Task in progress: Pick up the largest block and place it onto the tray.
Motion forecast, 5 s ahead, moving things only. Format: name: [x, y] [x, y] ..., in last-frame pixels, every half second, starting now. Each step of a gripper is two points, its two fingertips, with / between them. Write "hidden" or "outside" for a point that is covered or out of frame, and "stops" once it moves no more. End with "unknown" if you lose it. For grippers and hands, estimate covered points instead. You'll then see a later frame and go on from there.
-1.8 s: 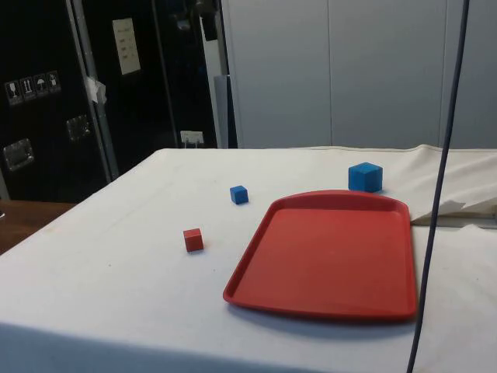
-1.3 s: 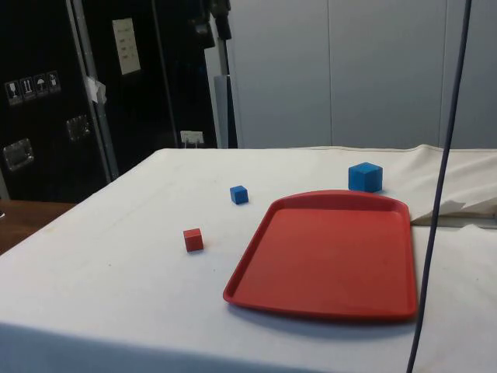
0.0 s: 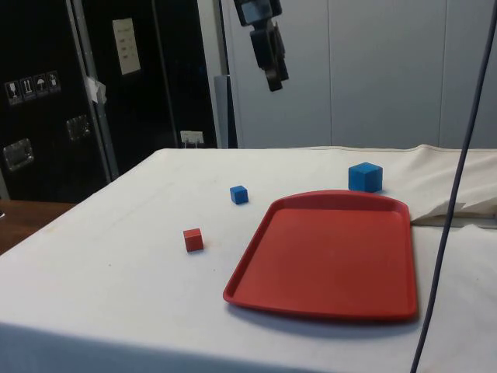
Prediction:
black robot gripper: [276, 89]/[283, 78] [289, 105]/[297, 93] [302, 122]/[310, 108] [320, 136]/[326, 121] [341, 149]/[343, 133] [358, 161]/[358, 144] [364, 168]/[363, 152] [370, 175]/[367, 159] [374, 180]/[370, 166] [374, 185]/[370, 172] [375, 189]/[370, 178]

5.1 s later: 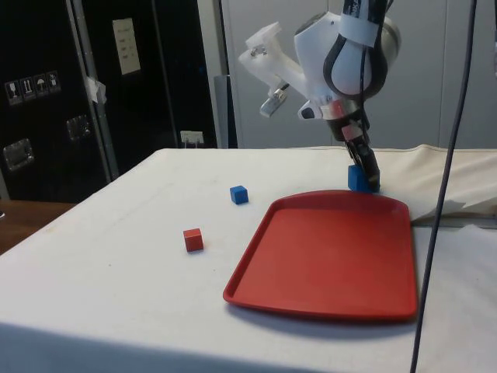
large blue block: [363, 179] [359, 175] [353, 168] [339, 156] [315, 145] [287, 134] [281, 127] [278, 121] [277, 123] [281, 138] [292, 168]
black robot gripper: [375, 190]/[370, 179] [371, 186]/[367, 175] [365, 179]/[361, 168] [350, 167]/[348, 156] [325, 157]/[324, 146] [296, 147]/[296, 136] [292, 139]/[292, 128] [290, 133]/[289, 122] [290, 135]/[288, 124] [294, 150]/[292, 139] [307, 180]/[304, 167]

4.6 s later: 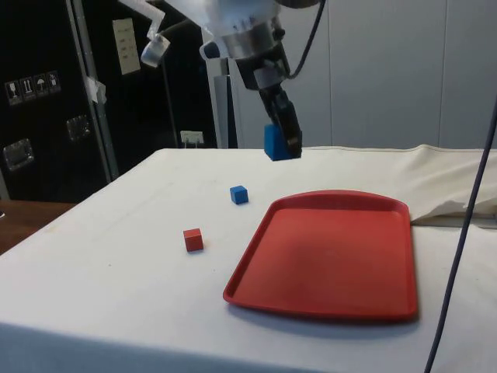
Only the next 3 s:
large blue block: [282, 141] [295, 174] [309, 207] [318, 225] [321, 232] stops
black robot gripper: [296, 154]/[294, 142] [310, 186]/[307, 173] [325, 218]/[321, 204] [334, 236]/[328, 221] [337, 235]/[328, 212] [314, 218]/[308, 196] [294, 200]/[289, 180]

